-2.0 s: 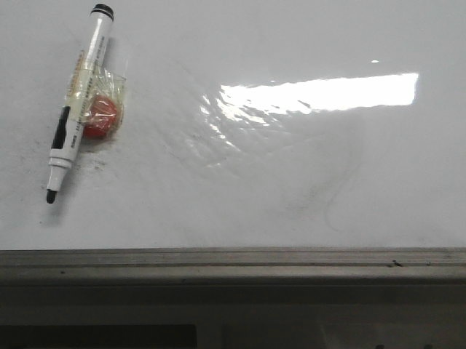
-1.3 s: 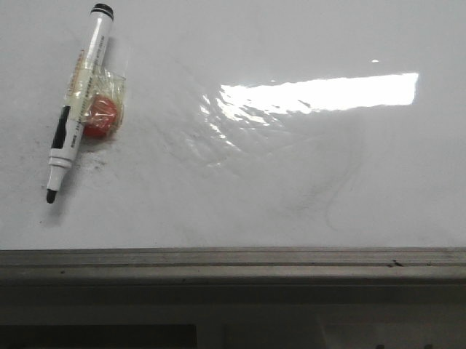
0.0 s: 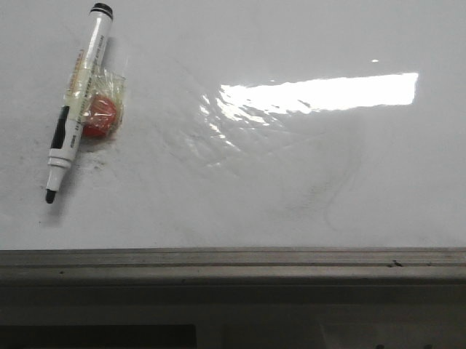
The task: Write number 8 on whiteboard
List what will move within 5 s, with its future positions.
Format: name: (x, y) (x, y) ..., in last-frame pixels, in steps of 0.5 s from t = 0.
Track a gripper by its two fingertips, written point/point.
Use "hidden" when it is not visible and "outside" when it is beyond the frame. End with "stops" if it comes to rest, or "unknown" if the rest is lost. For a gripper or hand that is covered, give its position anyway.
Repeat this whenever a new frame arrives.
white marker with taped red magnet: (80, 103) (80, 103) (80, 103) (80, 103) (80, 103) (80, 103) (80, 103) (87, 99) (135, 67) (187, 28) (214, 16)
left gripper: outside outside outside outside outside (48, 129)/(29, 132) (66, 158)/(47, 158) (77, 172)/(58, 168) (102, 135)/(84, 122) (137, 105)/(117, 80) (155, 96)/(136, 64)

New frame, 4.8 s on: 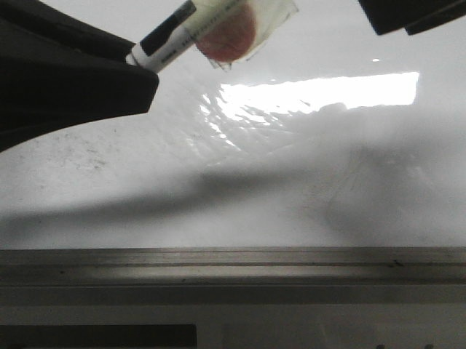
white marker with taped red magnet: (210, 13) (221, 20) (228, 28) (230, 35) (225, 16) (207, 2) (255, 0) (298, 20) (237, 44) (220, 39) (202, 34)
left gripper: (153, 93)/(134, 62) (157, 100)/(140, 66) (158, 103)/(140, 61) (154, 98)/(133, 42) outside outside outside outside outside outside outside
right gripper: (373, 22)/(406, 26) (342, 8)/(373, 13) (315, 0)/(343, 5) (293, 0)/(319, 2) outside outside outside outside (261, 4)/(285, 12) outside outside

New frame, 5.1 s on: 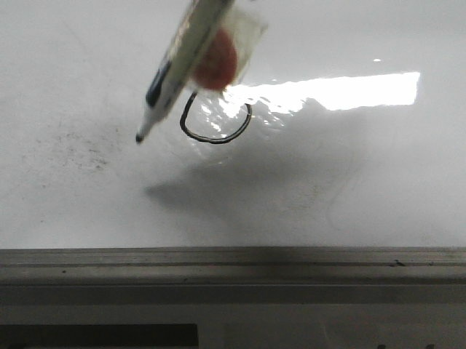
white marker with taped red magnet: (199, 33) (216, 77) (208, 76) (187, 55) (90, 20) (62, 68) (57, 61) (74, 99) (79, 110) stops
left gripper: outside (189, 142)/(162, 98) (210, 161)/(172, 113) (192, 149)/(153, 113) (121, 99)/(93, 95) (92, 138)/(71, 147) (89, 128)/(70, 139) (117, 135)/(75, 158) (102, 109)/(57, 141) outside outside
right gripper: outside (229, 49)/(267, 52) (223, 30)/(263, 40) (231, 9)/(278, 22) (222, 26)/(316, 40) (220, 29)/(325, 44) (222, 31)/(327, 45) (223, 32)/(328, 46) (260, 12)/(325, 26) outside outside

